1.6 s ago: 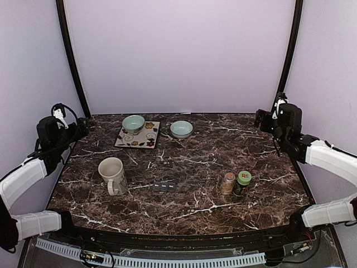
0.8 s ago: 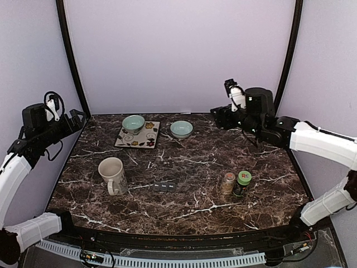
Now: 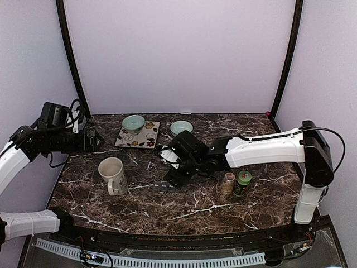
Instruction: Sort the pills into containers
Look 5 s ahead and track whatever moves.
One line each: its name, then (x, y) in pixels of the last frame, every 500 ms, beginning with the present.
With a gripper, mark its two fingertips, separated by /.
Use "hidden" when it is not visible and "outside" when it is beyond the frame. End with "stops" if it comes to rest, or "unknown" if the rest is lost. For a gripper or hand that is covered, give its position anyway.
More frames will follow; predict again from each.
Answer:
grey pill organizer: (165, 186) (165, 186) (165, 186) (165, 186) (165, 185) (166, 184) (165, 172) (165, 150) (168, 138) (165, 134) (165, 136)
robot's left gripper: (85, 143)/(104, 141) (86, 144)/(106, 145) (88, 145)/(107, 146) (89, 145)/(108, 146) (90, 144)/(109, 146) (93, 143)/(112, 145) (116, 136)/(131, 137) (142, 129)/(149, 129) (152, 132)/(154, 131) (160, 133)/(159, 133) (163, 131)/(164, 132)
robot's right gripper: (167, 180)/(179, 162) (165, 188)/(174, 168) (165, 192)/(172, 172) (166, 191)/(173, 171) (166, 190)/(171, 172) (168, 189)/(172, 178) (166, 177)/(170, 169) (167, 161)/(173, 154) (171, 144)/(177, 140) (168, 144)/(172, 141) (166, 144)/(170, 142)

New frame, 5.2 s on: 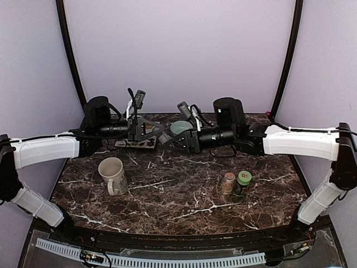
grey pill organizer: (165, 139) (166, 140) (166, 140) (167, 141) (167, 144) (167, 145) (167, 146) (168, 146) (169, 147) stops
robot's left gripper: (164, 128)/(164, 129) (167, 133)/(167, 133) (167, 133)/(167, 133) (167, 135)/(168, 135) (168, 138)/(170, 138) (169, 138)/(170, 138) (169, 138)/(170, 138) (170, 139)/(170, 138) (170, 137)/(169, 137) (171, 138)/(167, 137) (172, 140)/(168, 138)
robot's right gripper: (166, 145)/(170, 144) (166, 145)/(169, 143) (165, 145)/(170, 143) (169, 148)/(177, 144) (172, 149)/(178, 146) (172, 151)/(176, 148) (172, 152)/(174, 150) (178, 153)/(178, 153) (180, 155)/(184, 155) (188, 151)/(190, 152) (183, 144)/(184, 146)

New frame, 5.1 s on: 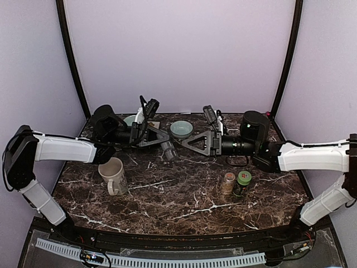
robot's right gripper: (183, 144)/(184, 146) (175, 146)/(177, 148) (169, 152)/(176, 152) (169, 156)/(176, 154) (171, 156)/(176, 155) (174, 153)/(178, 154) (182, 147)/(184, 150) (182, 146)/(184, 148) (183, 144)/(184, 145) (184, 148)/(185, 149) (182, 146)/(183, 146)

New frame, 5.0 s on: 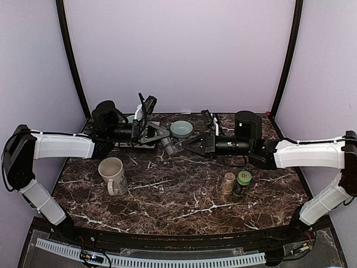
grey pill organizer: (170, 145) (169, 148) (178, 144) (183, 158) (189, 167) stops
robot's left gripper: (172, 136)/(169, 134) (170, 136)/(168, 134) (146, 125)/(156, 123) (138, 128)/(151, 126) (137, 130)/(150, 130) (139, 132)/(151, 133) (142, 136)/(149, 132) (130, 119)/(144, 124) (140, 131)/(156, 130) (162, 143)/(183, 148) (167, 144)/(188, 150)
robot's right gripper: (182, 146)/(183, 146) (184, 148)/(184, 148) (193, 138)/(193, 139) (195, 152)/(195, 152) (199, 161)/(199, 161) (199, 159)/(203, 159) (202, 148)/(207, 149) (219, 116)/(238, 114) (233, 112)/(249, 113) (243, 142)/(262, 143) (238, 162)/(259, 161)

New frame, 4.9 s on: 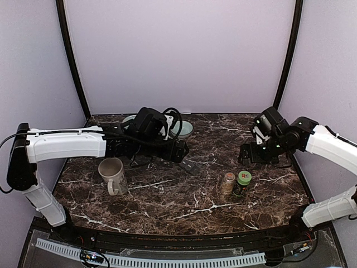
dark pill bottle with green cap: (242, 184) (242, 184) (242, 184) (242, 184) (241, 175) (239, 160) (230, 145) (208, 137) (194, 134) (187, 133) (183, 132)
robot's left gripper: (167, 144)/(188, 150) (166, 147)/(187, 154) (167, 147)/(187, 153) (167, 147)/(187, 153) (167, 146)/(187, 153) (169, 147)/(190, 153) (178, 143)/(192, 140) (180, 144)/(188, 137) (181, 138)/(185, 130) (182, 137)/(183, 129) (182, 137)/(182, 132)
robot's right gripper: (239, 160)/(260, 160) (237, 174)/(256, 173) (238, 178)/(256, 176) (238, 178)/(254, 176) (240, 178)/(250, 176) (241, 163)/(252, 163) (233, 139)/(243, 141) (210, 127)/(217, 132) (201, 127)/(206, 133) (196, 124)/(200, 131) (192, 123)/(195, 130)

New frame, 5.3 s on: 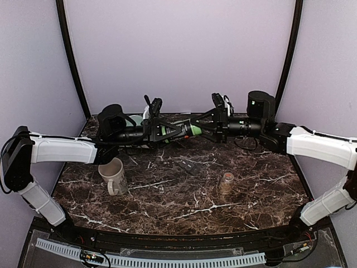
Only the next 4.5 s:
dark pill bottle with green cap: (181, 131) (179, 132) (178, 133) (177, 130) (177, 125) (178, 126) (180, 125) (181, 121) (182, 116) (180, 115)
robot's left gripper: (181, 136)/(180, 131) (179, 137)/(177, 132) (178, 138)/(174, 130) (175, 135)/(173, 128) (177, 130)/(176, 127) (177, 130)/(177, 128) (179, 128)/(178, 126) (185, 125)/(181, 117) (183, 123)/(179, 115) (179, 120)/(177, 116)
robot's right gripper: (191, 122)/(193, 130) (190, 127)/(193, 130) (190, 131)/(191, 127) (191, 130)/(193, 127) (193, 121)/(195, 127) (190, 116)/(192, 123) (191, 117)/(193, 122) (197, 115)/(199, 112) (199, 119)/(202, 113) (202, 111)/(205, 114)

